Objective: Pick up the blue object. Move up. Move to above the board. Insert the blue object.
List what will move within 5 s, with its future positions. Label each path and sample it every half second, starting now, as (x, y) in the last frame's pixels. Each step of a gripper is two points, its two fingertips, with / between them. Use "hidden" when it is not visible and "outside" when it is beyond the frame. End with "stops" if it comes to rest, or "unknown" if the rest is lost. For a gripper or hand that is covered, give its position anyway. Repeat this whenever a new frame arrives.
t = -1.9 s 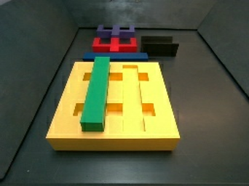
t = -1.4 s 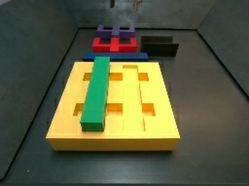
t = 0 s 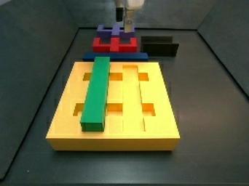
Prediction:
robot gripper: (119, 21)/(128, 32) (112, 35)/(115, 49) (105, 46)/(104, 61) (99, 51)/(97, 66) (97, 53)/(94, 68) (94, 53)/(90, 68) (93, 55)/(88, 70) (95, 55)/(90, 69) (94, 55)/(90, 70) (93, 59)/(91, 67) (93, 59)/(91, 65)

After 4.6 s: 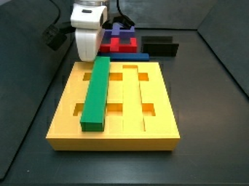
robot gripper: (93, 60)/(91, 66) (93, 59)/(91, 65) (92, 58)/(90, 64) (89, 35)/(87, 39) (86, 6)/(84, 8) outside outside outside outside outside outside

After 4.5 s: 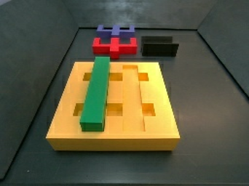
blue bar: hidden hidden hidden (128, 21) (132, 49) (133, 70) (133, 80) (133, 89) (133, 91) stops
robot gripper: outside outside outside (111, 42)/(145, 42) (116, 74)/(146, 74) (119, 96)/(147, 97) (120, 108)/(147, 108) (121, 117)/(146, 116) (122, 120)/(147, 119) stops

